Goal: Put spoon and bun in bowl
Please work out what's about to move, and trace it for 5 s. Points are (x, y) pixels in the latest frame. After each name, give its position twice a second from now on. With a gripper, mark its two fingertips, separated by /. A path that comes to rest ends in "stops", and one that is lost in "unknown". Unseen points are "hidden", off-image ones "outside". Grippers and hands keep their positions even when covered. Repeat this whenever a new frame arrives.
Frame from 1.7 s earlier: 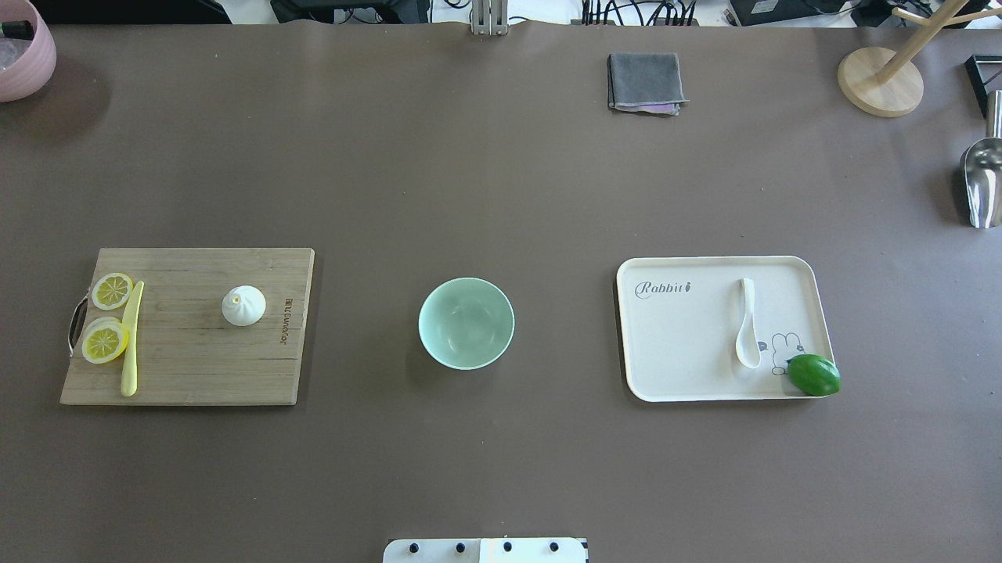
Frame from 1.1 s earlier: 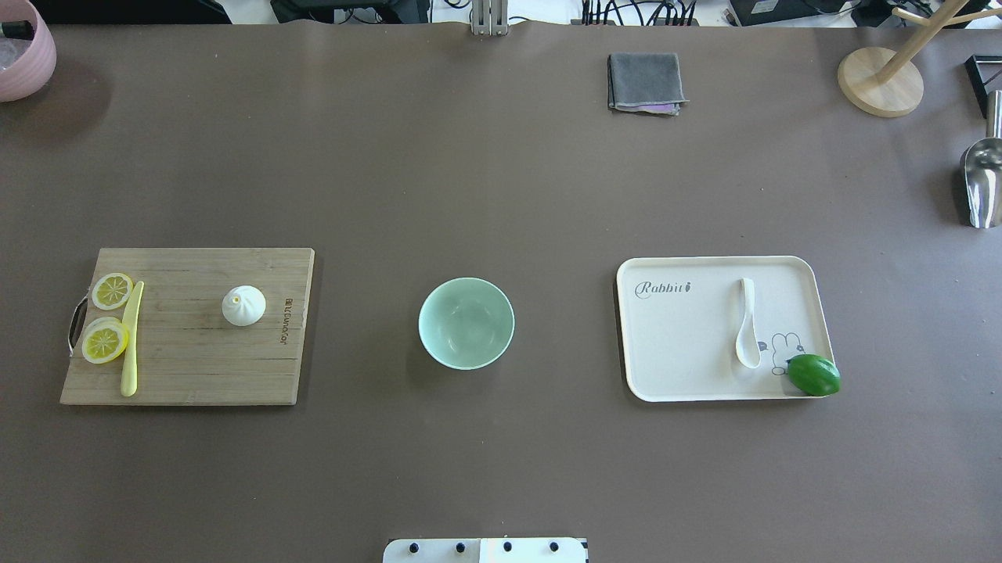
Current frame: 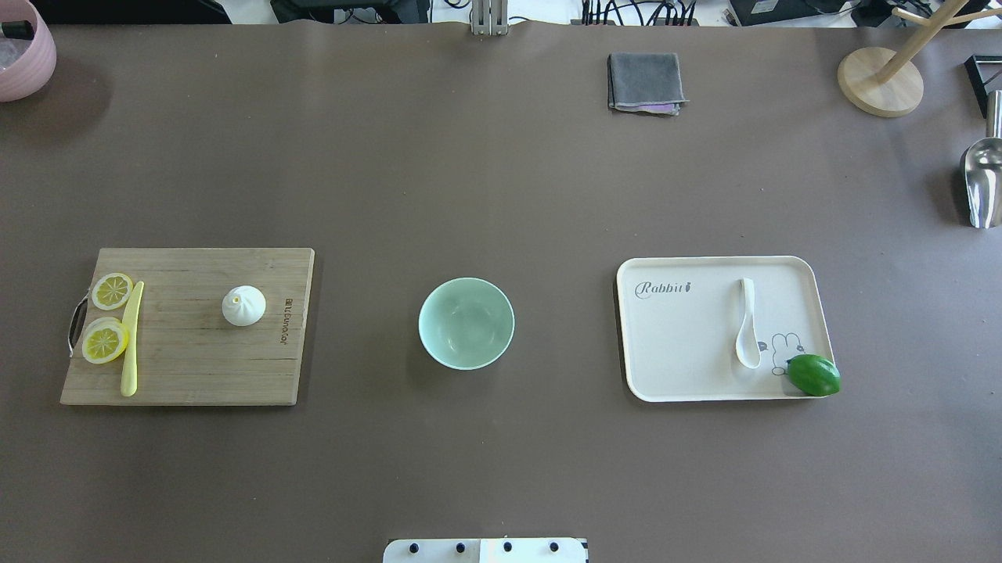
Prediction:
white ceramic spoon: (748, 324) (748, 324) (748, 324) (748, 324) (748, 324) (749, 325) (752, 328) (736, 323) (669, 318) (588, 314) (510, 313)
robot's left gripper: outside outside outside/(25, 239) (16, 238)/(81, 239) (25, 239)/(90, 241) (25, 239)/(91, 241) (25, 240)/(90, 242) (22, 241)/(88, 243) stops
robot's right gripper: outside (952, 281)/outside (840, 284)/(904, 290) (778, 296)/(833, 304) (746, 304)/(795, 312) (729, 310)/(774, 317) (743, 317)/(756, 319) (733, 310)/(737, 311) (681, 296)/(685, 298) (601, 296)/(605, 299) (526, 294)/(530, 297)

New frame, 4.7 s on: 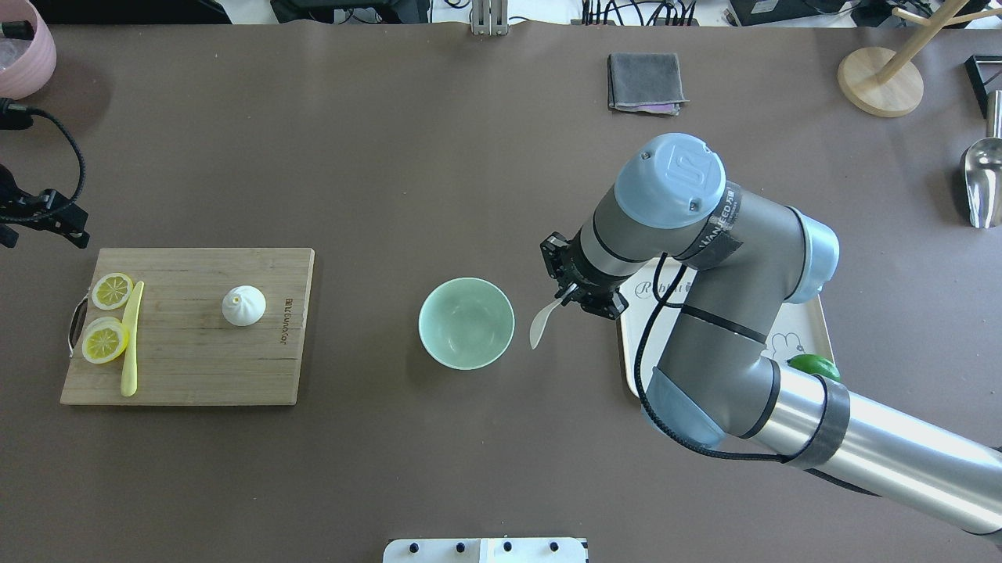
white ceramic spoon: (549, 313) (499, 314) (482, 316) stops
white steamed bun: (243, 305) (243, 305) (243, 305) (243, 305) (243, 305) (243, 305) (243, 305) (245, 305) (260, 304) (361, 323) (447, 339)
robot's left gripper: (18, 243)/(84, 244) (18, 246)/(84, 247) (26, 249)/(92, 248) (113, 288)/(175, 276) (211, 317)/(270, 301) (222, 324)/(278, 315) (212, 316)/(266, 314) (225, 309)/(269, 308) (254, 306)/(261, 306) (347, 315)/(355, 313) (443, 343)/(448, 341)
robot's right gripper: (561, 296)/(564, 299) (508, 289)/(511, 293) (497, 290)/(506, 302) (519, 268)/(561, 315) (558, 249)/(607, 294) (585, 256)/(637, 296) (591, 253)/(644, 292) (597, 247)/(650, 286) (616, 236)/(671, 276) (677, 225)/(735, 260) (724, 220)/(785, 251)

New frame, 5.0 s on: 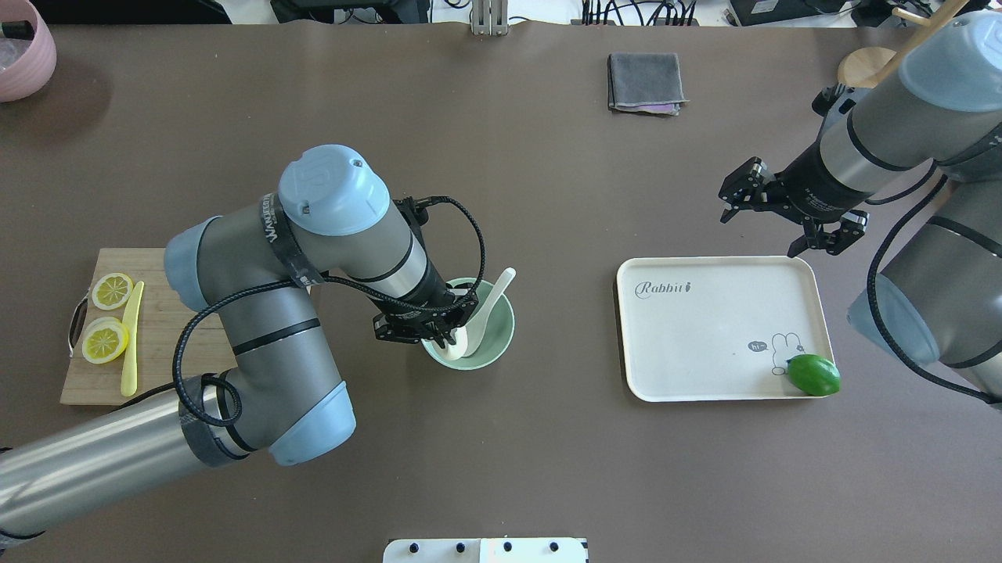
robot's left gripper: (444, 343)/(449, 341) (438, 346)/(467, 336) (283, 273)/(344, 272) (95, 174)/(158, 188) outside outside outside outside outside stops
robot's right gripper: (725, 219)/(785, 250) (750, 213)/(811, 243) (806, 199)/(870, 220) (883, 186)/(950, 194) (962, 196)/outside outside outside outside outside outside outside

